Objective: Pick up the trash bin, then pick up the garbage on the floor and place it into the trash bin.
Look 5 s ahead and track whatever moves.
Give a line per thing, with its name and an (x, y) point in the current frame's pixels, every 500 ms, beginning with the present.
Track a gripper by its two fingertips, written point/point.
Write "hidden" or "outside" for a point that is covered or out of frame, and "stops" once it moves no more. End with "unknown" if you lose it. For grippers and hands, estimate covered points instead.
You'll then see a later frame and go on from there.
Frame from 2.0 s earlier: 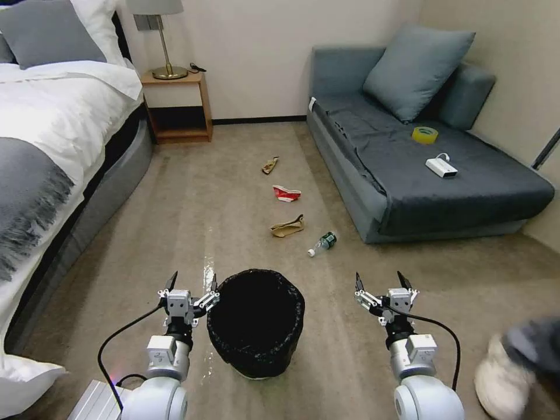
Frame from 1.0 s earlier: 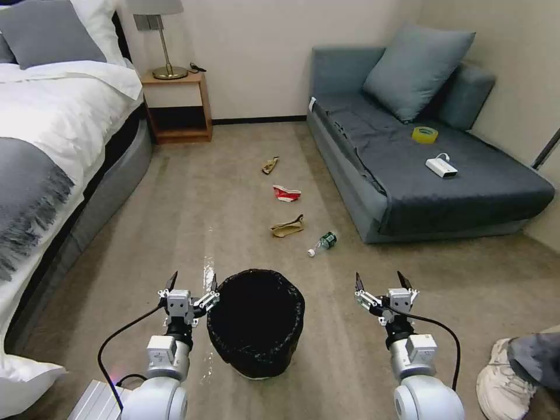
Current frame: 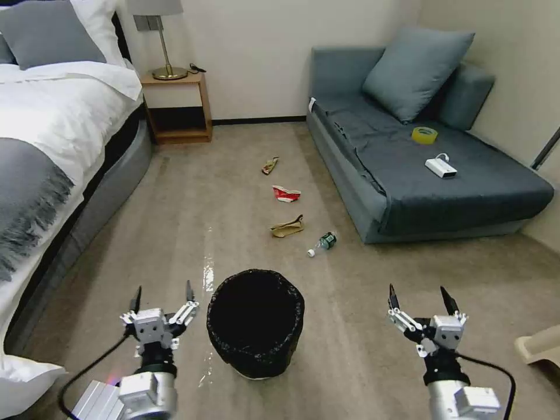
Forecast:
black-lined trash bin: (255, 322) (255, 322) (255, 322) (255, 322) (254, 322) (252, 323) (251, 326) (253, 336) (238, 333) (206, 314) (197, 307)
robot's left gripper: (140, 294)/(189, 286) (122, 291)/(172, 288) (141, 301)/(186, 300) (170, 309)/(207, 313) (179, 311)/(214, 316) (192, 316)/(218, 321) (207, 320)/(213, 321) (210, 319)/(212, 319) (198, 311)/(200, 312) (165, 297)/(167, 297) (153, 292)/(156, 291)
robot's right gripper: (441, 290)/(392, 288) (428, 280)/(382, 283) (404, 288)/(361, 295) (402, 291)/(360, 297) (403, 293)/(360, 298) (406, 293)/(364, 298) (407, 294)/(363, 299) (407, 293)/(364, 299) (406, 287)/(363, 295) (412, 280)/(370, 287) (405, 282)/(362, 291)

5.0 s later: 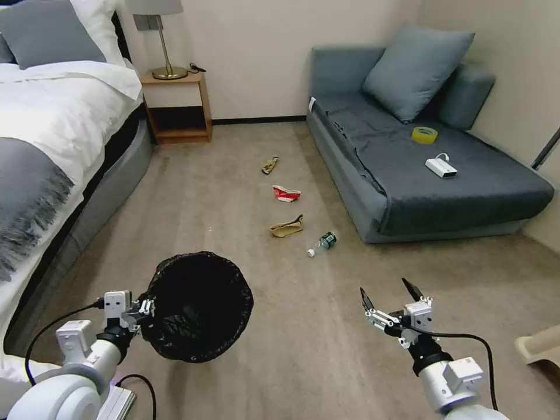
black-lined trash bin: (197, 307) (190, 299) (187, 299) (186, 298) (186, 298) (190, 297) (194, 284) (192, 278) (190, 278) (187, 276) (186, 275)
plastic bottle with green label: (324, 243) (324, 243) (325, 252) (331, 288) (339, 332) (343, 348) stops
crumpled brown paper bag: (288, 228) (288, 228) (288, 235) (288, 267) (289, 304) (289, 320) stops
red and white wrapper: (286, 193) (286, 193) (286, 199) (287, 222) (288, 249) (288, 260) stops
gold snack wrapper: (270, 165) (270, 165) (270, 169) (269, 185) (268, 205) (267, 212) stops
robot's left gripper: (153, 292)/(156, 291) (146, 285)/(148, 285) (143, 285)/(145, 285) (140, 285)/(143, 284) (141, 285)/(144, 284) (147, 281)/(150, 281) (149, 268)/(152, 268) (148, 263)/(151, 263) (148, 264)/(150, 264) stops
robot's right gripper: (405, 282)/(362, 291) (404, 283)/(362, 293) (404, 283)/(362, 292) (405, 284)/(362, 292) (406, 281)/(364, 289) (394, 303)/(355, 304) (370, 320)/(336, 314) (364, 341)/(331, 335) (371, 345)/(340, 337) (361, 343)/(332, 335) (349, 342)/(334, 339)

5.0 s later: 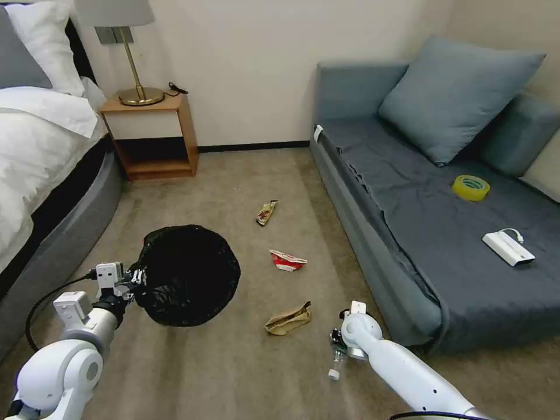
black-lined trash bin: (186, 275) (186, 276) (192, 288) (208, 296) (218, 299) (218, 301) (220, 305) (203, 301) (167, 289) (146, 282) (144, 283)
plastic bottle with green label: (340, 349) (347, 348) (348, 312) (323, 244) (256, 227) (229, 273) (228, 298) (215, 324) (186, 311) (169, 305) (167, 306)
robot's left gripper: (144, 262)/(146, 262) (144, 263)/(146, 263) (149, 274)/(151, 273) (171, 281)/(173, 280) (177, 282)/(179, 282) (176, 285)/(178, 285) (180, 292)/(183, 292) (160, 290)/(162, 289) (114, 279)/(116, 279) (98, 274)/(100, 274) (85, 278)/(87, 277)
robot's right gripper: (349, 342)/(334, 339) (347, 340)/(341, 339) (353, 305)/(347, 304) (332, 222)/(326, 222) (244, 214)/(237, 217) (218, 264)/(211, 269) (231, 273)/(210, 292) (239, 242)/(207, 264) (291, 256)/(271, 279) (295, 301)/(289, 330) (286, 301)/(281, 327)

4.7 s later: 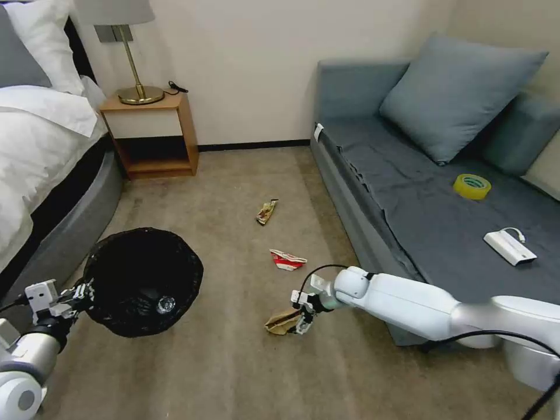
black-lined trash bin: (143, 282) (145, 283) (147, 285) (149, 286) (163, 293) (177, 299) (188, 300) (193, 298) (191, 296) (187, 294) (187, 292)
plastic bottle with green label: (165, 304) (167, 306) (169, 308) (172, 310) (184, 316) (197, 321) (204, 323) (207, 321) (205, 322) (201, 322) (201, 320)
crumpled brown paper bag: (289, 320) (288, 321) (287, 321) (286, 321) (266, 260) (222, 229) (165, 262) (170, 289) (184, 300) (186, 310) (187, 308)
robot's left gripper: (92, 275)/(94, 275) (88, 280)/(90, 279) (95, 280)/(97, 279) (99, 280)/(102, 279) (110, 286)/(112, 285) (133, 290)/(135, 290) (144, 291)/(146, 290) (144, 287)/(146, 287) (147, 288)/(149, 287) (139, 285)/(141, 284) (140, 282)/(142, 282)
robot's right gripper: (295, 304)/(289, 331) (291, 303)/(286, 329) (292, 311)/(289, 330) (289, 318)/(288, 323) (277, 289)/(277, 289) (236, 211)/(236, 211) (151, 281)/(151, 281) (185, 287)/(179, 293) (222, 254)/(201, 275) (335, 237)/(299, 254) (364, 268)/(324, 281)

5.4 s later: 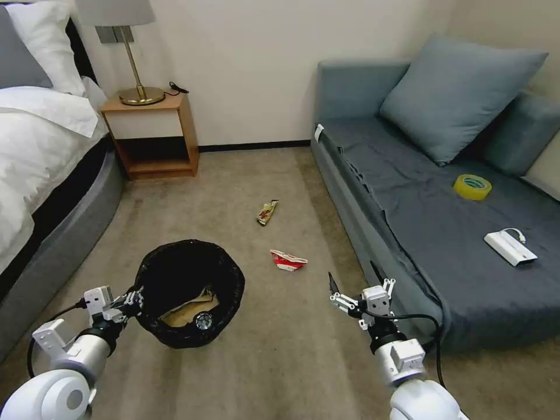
black-lined trash bin: (189, 293) (189, 292) (181, 291) (163, 289) (157, 287) (157, 286) (160, 285) stops
plastic bottle with green label: (203, 321) (203, 320) (195, 319) (179, 315) (173, 313) (173, 311) (174, 310) (175, 308) (176, 309) stops
crumpled brown paper bag: (189, 309) (189, 308) (181, 307) (163, 304) (157, 302) (157, 301) (158, 300) stops
red and white wrapper: (288, 260) (288, 260) (288, 261) (288, 268) (288, 289) (291, 323) (293, 341) (293, 340) (292, 341) (292, 337) (296, 326)
gold snack wrapper: (267, 212) (267, 212) (267, 212) (266, 217) (265, 231) (265, 252) (265, 264) stops
robot's left gripper: (143, 284)/(145, 283) (143, 283)/(145, 282) (135, 283)/(137, 282) (115, 281)/(117, 281) (110, 280)/(112, 279) (106, 279)/(108, 278) (120, 277)/(122, 277) (114, 272)/(116, 272) (118, 273)/(120, 272) stops
robot's right gripper: (372, 264)/(331, 275) (369, 263)/(328, 276) (366, 266)/(325, 280) (362, 268)/(322, 282) (356, 268)/(317, 283) (341, 270)/(305, 286) (300, 279)/(276, 301) (290, 316)/(273, 336) (305, 330)/(291, 350) (296, 334)/(284, 352) (291, 335)/(284, 345)

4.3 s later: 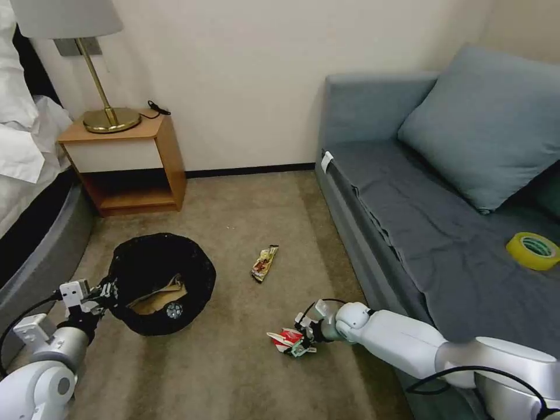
black-lined trash bin: (161, 284) (163, 285) (165, 286) (167, 288) (180, 290) (190, 291) (194, 290) (196, 290) (160, 286) (145, 285) (138, 286)
plastic bottle with green label: (174, 311) (176, 312) (178, 314) (180, 315) (192, 317) (203, 318) (209, 317) (204, 320) (169, 316) (154, 315) (147, 315)
crumpled brown paper bag: (157, 297) (160, 298) (162, 300) (165, 301) (178, 304) (190, 305) (195, 306) (196, 308) (160, 305) (144, 305) (136, 306)
red and white wrapper: (291, 341) (294, 330) (298, 319) (302, 308) (242, 259) (183, 257) (187, 279) (211, 291) (180, 288) (165, 287) (158, 287)
robot's left gripper: (116, 274)/(118, 274) (118, 275)/(120, 274) (120, 275)/(122, 275) (123, 280)/(125, 279) (135, 280)/(137, 280) (147, 282)/(149, 281) (150, 281)/(152, 280) (151, 282)/(153, 282) (113, 281)/(115, 280) (94, 280)/(96, 279) (87, 281)/(89, 280)
robot's right gripper: (299, 333)/(286, 354) (293, 335)/(284, 349) (290, 330)/(287, 335) (300, 306)/(300, 306) (251, 225)/(250, 226) (176, 262)/(175, 263) (190, 277)/(185, 288) (222, 261)/(207, 289) (280, 228)/(248, 249) (329, 248)/(293, 261) (339, 260)/(302, 275)

